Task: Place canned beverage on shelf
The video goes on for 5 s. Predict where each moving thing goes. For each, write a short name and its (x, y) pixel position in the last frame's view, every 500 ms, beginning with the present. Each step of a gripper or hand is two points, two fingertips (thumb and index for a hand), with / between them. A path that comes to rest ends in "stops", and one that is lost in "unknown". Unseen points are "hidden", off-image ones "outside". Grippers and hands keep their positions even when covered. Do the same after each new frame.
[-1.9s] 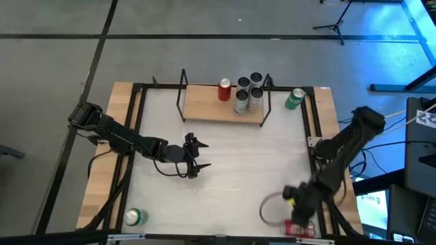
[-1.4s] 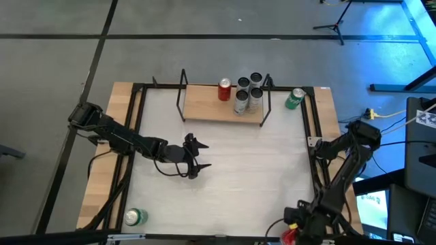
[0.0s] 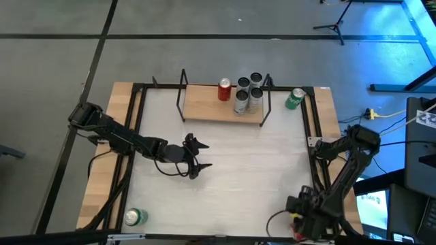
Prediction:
red soda can: (300, 232) (304, 230) (305, 231) (301, 230) hidden hidden hidden hidden (252, 185) (245, 183) (234, 179)
robot's left gripper: (210, 148)/(212, 164) (210, 148)/(213, 164) (210, 148)/(213, 165) (210, 148)/(213, 164) (210, 148)/(213, 165) (210, 148)/(213, 165) (210, 148)/(213, 165) (211, 149)/(213, 165) (212, 164)/(212, 181) (213, 168)/(214, 185) (212, 168)/(213, 184)
robot's right gripper: (294, 217)/(297, 204) (301, 228)/(302, 213) (310, 233)/(308, 218) (300, 233)/(299, 218) (295, 233)/(296, 219) (294, 237)/(294, 219) (289, 238)/(289, 219) (285, 231)/(285, 216) (257, 206)/(257, 192) (233, 185)/(232, 171) (221, 177)/(220, 163)

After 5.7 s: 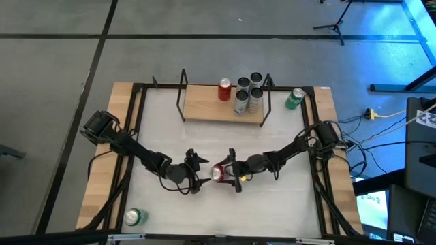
robot's left gripper: (210, 162)/(213, 178) (210, 163)/(212, 179) (211, 164)/(213, 180) (210, 166)/(212, 182) (209, 157)/(214, 172) (212, 164)/(215, 179) (211, 167)/(213, 183) (212, 161)/(216, 177) (213, 169)/(214, 184) (213, 167)/(213, 185) (224, 165)/(225, 182)
robot's right gripper: (217, 180)/(215, 166) (216, 181)/(214, 167) (214, 185)/(212, 167) (223, 184)/(221, 167) (229, 189)/(227, 171) (229, 181)/(230, 164) (232, 181)/(233, 164) (228, 181)/(229, 164) (231, 176)/(233, 160) (246, 195)/(246, 177) (251, 203)/(251, 185)

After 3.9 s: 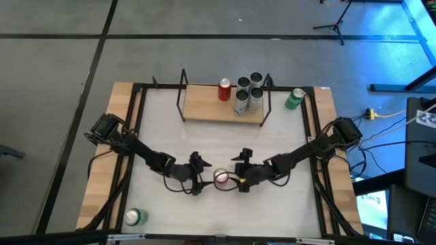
red soda can: (221, 177) (221, 177) (221, 176) (221, 176) (220, 176) (220, 176) (219, 176) (219, 177) (219, 177) (219, 177) (225, 166)
robot's left gripper: (213, 166)/(214, 182) (212, 168)/(211, 185) (223, 166)/(223, 184) (224, 166)/(225, 183) (224, 167)/(224, 182) (224, 167)/(224, 179) (223, 167)/(223, 179) (223, 168)/(223, 180) (222, 169)/(222, 184) (222, 169)/(223, 184) (228, 165)/(228, 178)
robot's right gripper: (229, 177)/(231, 160) (244, 190)/(244, 172) (252, 204)/(251, 186) stops

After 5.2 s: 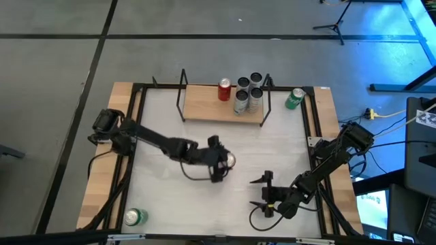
red soda can: (228, 161) (226, 143) (225, 125) (224, 106) stops
robot's left gripper: (231, 154)/(232, 167) (231, 120)/(234, 132) (226, 105)/(229, 116) (228, 98)/(229, 108) (227, 98)/(228, 109) (227, 97)/(229, 109) (227, 96)/(229, 110) (233, 91)/(235, 105) (227, 82)/(230, 100) (195, 113)/(197, 130) (183, 145)/(190, 161)
robot's right gripper: (249, 201)/(250, 183) (249, 197)/(251, 180) (250, 186)/(254, 169) (249, 172)/(254, 157) (248, 171)/(254, 156) (248, 171)/(253, 156) (248, 171)/(253, 156) (248, 172)/(253, 156) (248, 172)/(253, 156) (248, 172)/(253, 156) (245, 181)/(248, 165)

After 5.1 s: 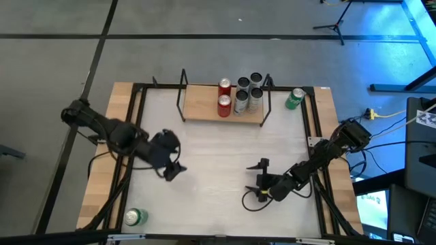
green soda can: (136, 217) (136, 217) (136, 217) hidden (136, 217) (137, 217) (137, 216) (157, 199) (182, 176) (195, 145) (201, 107)
robot's left gripper: (179, 152)/(187, 168) (157, 183)/(169, 196) (149, 196)/(160, 211) (133, 208)/(147, 222) (124, 210)/(139, 223) (126, 211)/(140, 225) (130, 212)/(139, 222) (138, 206)/(147, 216) (167, 175)/(173, 189) (193, 130)/(196, 144) (194, 100)/(197, 113)
robot's right gripper: (245, 185)/(247, 168) (242, 189)/(243, 171) (240, 189)/(241, 171) (238, 187)/(238, 169) (238, 187)/(238, 170) (238, 187)/(238, 169) (238, 187)/(238, 169) (237, 187)/(237, 169) (243, 196)/(241, 178) (246, 198)/(244, 180) (244, 184)/(245, 168)

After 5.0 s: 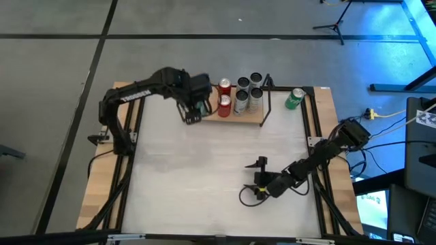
green soda can: (201, 107) (200, 91) hidden hidden hidden hidden (206, 93) stops
human hand: outside outside (173, 236)/(170, 226) (180, 229)/(176, 219) (182, 227)/(178, 218) (181, 230)/(178, 218) (181, 231)/(178, 218) outside outside outside outside
robot's left gripper: (194, 100)/(197, 113) (197, 86)/(200, 97) (203, 85)/(205, 95) (205, 84)/(207, 95) (206, 84)/(208, 96) (206, 82)/(207, 96) (206, 78)/(208, 93) (209, 95)/(213, 112) (211, 125)/(213, 142) (207, 130)/(207, 148) (206, 131)/(207, 148)
robot's right gripper: (244, 184)/(245, 168) (242, 169)/(246, 154) (242, 166)/(246, 150) (242, 165)/(246, 150) (242, 166)/(246, 150) (242, 166)/(246, 150) (242, 166)/(246, 150) (243, 167)/(246, 151) (248, 158)/(252, 143) (276, 112)/(289, 99) (291, 91)/(307, 82)

